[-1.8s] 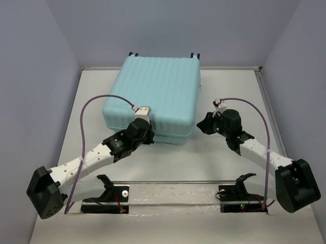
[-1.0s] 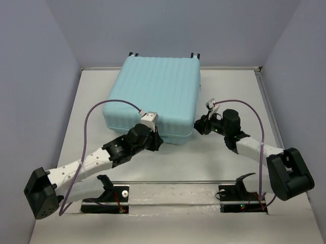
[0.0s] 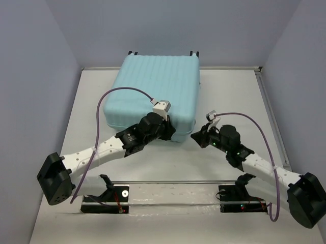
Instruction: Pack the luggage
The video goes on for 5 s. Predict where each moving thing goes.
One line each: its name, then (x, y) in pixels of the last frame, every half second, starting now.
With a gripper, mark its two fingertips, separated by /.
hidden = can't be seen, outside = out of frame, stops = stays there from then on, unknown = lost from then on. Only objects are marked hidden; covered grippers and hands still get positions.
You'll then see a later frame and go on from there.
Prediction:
robot's left gripper: (174, 129)/(174, 129) (162, 126)/(162, 126) (152, 125)/(152, 125) (156, 127)/(156, 127) (173, 133)/(173, 133) (179, 129)/(179, 129) (180, 127)/(180, 127) (181, 125)/(181, 125) (112, 82)/(114, 81) (93, 107)/(94, 106) (108, 111)/(108, 111)
robot's right gripper: (191, 134)/(191, 134) (198, 123)/(204, 120) (192, 123)/(196, 118) (191, 121)/(192, 120) (193, 122)/(193, 122) (192, 130)/(192, 130) (185, 140)/(185, 140) (170, 137)/(170, 137) (169, 137)/(169, 137) (169, 138)/(169, 138) (147, 134)/(147, 134)

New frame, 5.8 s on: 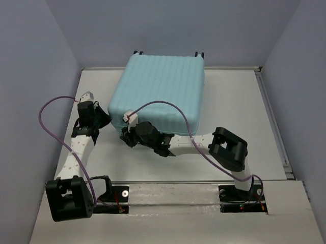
light blue hard-shell suitcase: (159, 97) (160, 98) (160, 98) (165, 98) (171, 98) stops
robot's left gripper: (110, 117)/(111, 117) (106, 111)/(108, 110) (96, 106)/(99, 102) (114, 112)/(117, 108) (132, 124)/(136, 122) (142, 134)/(151, 132) (105, 82)/(120, 71) (111, 92)/(119, 80) (119, 86)/(121, 76) (116, 80)/(117, 73) (112, 73)/(115, 66)
robot's right gripper: (119, 139)/(120, 137) (165, 121)/(165, 121) (241, 93)/(241, 93) (221, 100)/(221, 100) (207, 84)/(209, 84) (198, 68)/(209, 72) (209, 46)/(222, 46) (198, 108)/(209, 104) (199, 115)/(210, 109) (200, 120)/(211, 114) (201, 125)/(212, 119)

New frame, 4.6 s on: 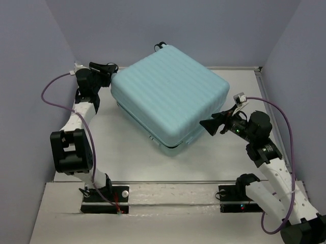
light blue hard-shell suitcase: (171, 99) (171, 100) (171, 100) (171, 100) (171, 100) (171, 100) (171, 99) (177, 96) stops
robot's left gripper: (113, 72)/(115, 65) (112, 76)/(115, 69) (113, 85)/(116, 77) (97, 87)/(106, 75) (124, 125)/(124, 125) (161, 150)/(161, 150) (166, 148)/(166, 148) (176, 143)/(176, 143) (140, 118)/(151, 113) (115, 91)/(125, 80) (121, 87)/(128, 75)
robot's right gripper: (200, 121)/(211, 115) (201, 128)/(211, 123) (190, 145)/(195, 142) (185, 149)/(190, 145) (183, 146)/(188, 142) (181, 147)/(185, 144) (181, 147)/(181, 147) (179, 155)/(179, 155) (179, 151)/(179, 151) (177, 152)/(177, 152) (176, 152)/(176, 152)

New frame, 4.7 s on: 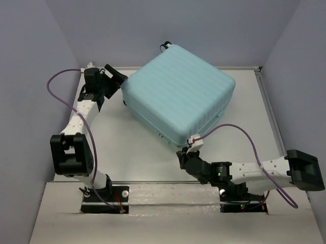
light blue hard-shell suitcase: (178, 96) (178, 96) (176, 96) (166, 96) (168, 99) (174, 101) (183, 102) (190, 103) (201, 102) stops
robot's left gripper: (117, 88)/(126, 77) (122, 84)/(128, 72) (124, 75)/(125, 68) (109, 94)/(111, 86) (114, 110)/(117, 104) (124, 117)/(127, 110) (133, 124)/(139, 118) (158, 133)/(166, 132) (185, 131)/(195, 133) (119, 99)/(133, 95) (129, 98)/(143, 102)
robot's right gripper: (176, 152)/(176, 152) (176, 152)/(176, 152) (175, 151)/(175, 151) (187, 144)/(187, 144) (191, 138)/(191, 138) (157, 142)/(157, 142) (145, 150)/(145, 150) (174, 151)/(174, 151) (171, 163)/(171, 163) (185, 157)/(186, 157) (187, 160)/(194, 156)

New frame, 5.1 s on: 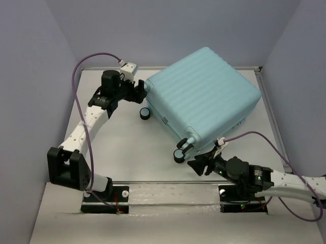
light blue hard-shell suitcase: (201, 102) (201, 102) (202, 101) (195, 98) (183, 92) (181, 90) (179, 89) (175, 86) (168, 87) stops
robot's left gripper: (131, 89)/(145, 94) (138, 88)/(147, 93) (136, 87)/(148, 92) (132, 99)/(132, 99) (120, 97)/(138, 98) (112, 87)/(130, 89) (121, 89)/(130, 91) (119, 96)/(131, 98) (127, 103)/(135, 104) (156, 107)/(170, 113) (190, 126)/(204, 133)
robot's right gripper: (187, 161)/(194, 156) (195, 157)/(201, 155) (225, 135)/(225, 135) (237, 119)/(237, 119) (220, 100)/(221, 100) (219, 99)/(222, 100) (218, 99)/(223, 100) (213, 89)/(217, 90) (209, 85)/(217, 87) (210, 121)/(211, 121) (207, 122)/(211, 122)

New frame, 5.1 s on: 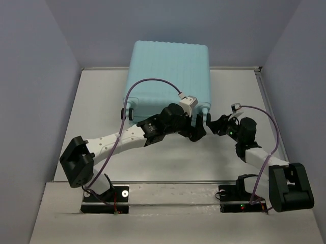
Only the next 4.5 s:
robot's left gripper: (192, 126)/(206, 133) (201, 121)/(216, 128) (203, 119)/(216, 125) (204, 119)/(213, 122) (201, 117)/(211, 120) (202, 103)/(202, 103) (200, 120)/(210, 125) (208, 123)/(214, 125) (207, 120)/(213, 122) (197, 99)/(213, 104)
robot's right gripper: (207, 122)/(211, 122) (205, 120)/(208, 119) (207, 116)/(207, 116) (208, 120)/(210, 119) (206, 118)/(212, 117) (202, 121)/(205, 119) (204, 121)/(204, 121) (203, 125)/(203, 125) (187, 127)/(187, 127) (167, 128)/(167, 128)

